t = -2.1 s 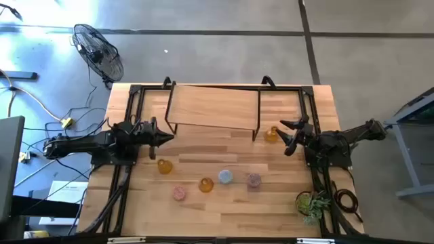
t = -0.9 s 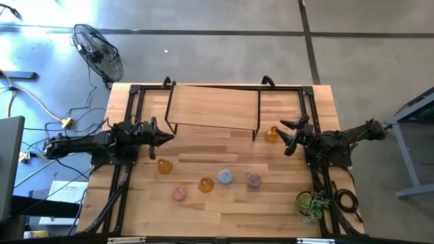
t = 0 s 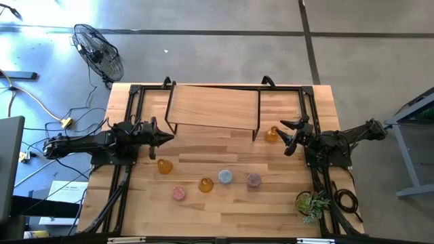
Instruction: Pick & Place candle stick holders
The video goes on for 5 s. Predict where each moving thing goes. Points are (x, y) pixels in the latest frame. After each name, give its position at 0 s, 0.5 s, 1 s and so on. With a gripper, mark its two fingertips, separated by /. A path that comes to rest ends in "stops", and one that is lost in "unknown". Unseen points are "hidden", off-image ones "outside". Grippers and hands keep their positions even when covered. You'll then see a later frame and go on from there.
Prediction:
robot's left gripper: (175, 137)/(175, 138) (175, 137)/(175, 138) (175, 136)/(175, 137) (175, 136)/(175, 137) (174, 136)/(174, 137) (172, 122)/(174, 132) stops
robot's right gripper: (275, 129)/(279, 121) (275, 129)/(279, 121) (277, 127)/(280, 120) (279, 122)/(284, 115) (280, 121)/(285, 115) (280, 120)/(285, 114) (279, 124)/(283, 116) (278, 135)/(282, 120) (278, 126)/(287, 110) (278, 125)/(286, 108) (287, 124)/(298, 112)

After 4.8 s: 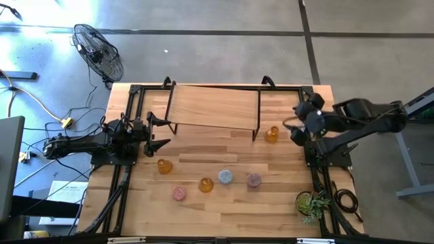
robot's right gripper: (284, 125)/(293, 109) (284, 124)/(295, 114) (278, 126)/(285, 113) (276, 132)/(280, 119) (276, 134)/(278, 120) (274, 135)/(276, 121) (273, 136)/(275, 122) (273, 136)/(276, 123) (273, 135)/(276, 123) (275, 138)/(278, 127) (271, 133)/(274, 122)

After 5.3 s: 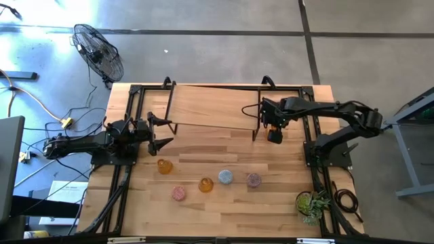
amber glass candle holder: (273, 133) (273, 132) (275, 125) (276, 119) (277, 112) (267, 96) (249, 92) hidden hidden hidden hidden
robot's right gripper: (272, 133)/(275, 123) (272, 131)/(274, 124) (272, 131)/(274, 125) (278, 128)/(280, 121) (281, 110)/(283, 103) (269, 96)/(272, 88) (252, 93)/(254, 86) (248, 98)/(250, 91) stops

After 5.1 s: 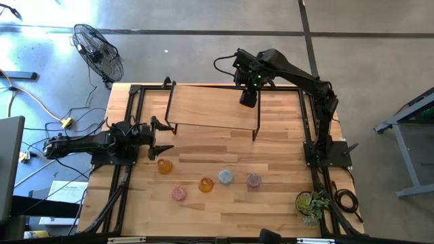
robot's right gripper: (247, 97)/(250, 91) (247, 97)/(250, 90) (247, 97)/(250, 90) (247, 94)/(251, 85) (245, 95)/(249, 86) (244, 91)/(247, 82) (238, 103)/(239, 91) (247, 134)/(247, 120) (253, 156)/(254, 145) (249, 173)/(252, 162) (246, 172)/(252, 162)

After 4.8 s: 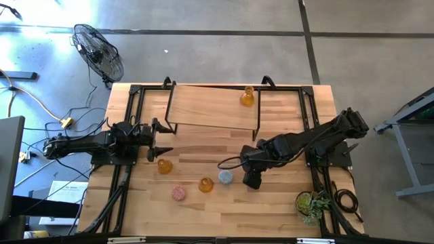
robot's right gripper: (247, 173)/(252, 163) (249, 170)/(255, 161) (251, 179)/(257, 170) (250, 182)/(259, 167) (252, 185)/(261, 169) (252, 185)/(262, 169) (253, 185)/(263, 170) (252, 189)/(261, 174) (250, 185)/(259, 170) stops

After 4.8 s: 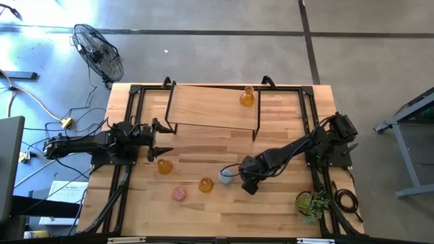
purple glass candle holder: hidden hidden hidden hidden hidden (237, 169) (237, 137) (237, 117) hidden hidden hidden
robot's right gripper: (249, 186)/(259, 173) (250, 185)/(258, 173) (249, 184)/(256, 174) (250, 187)/(256, 177) (246, 183)/(252, 173) (234, 176)/(234, 163) (234, 141)/(238, 127) (232, 121)/(239, 109) (238, 115)/(246, 106) (236, 120)/(245, 111) (239, 121)/(248, 113)

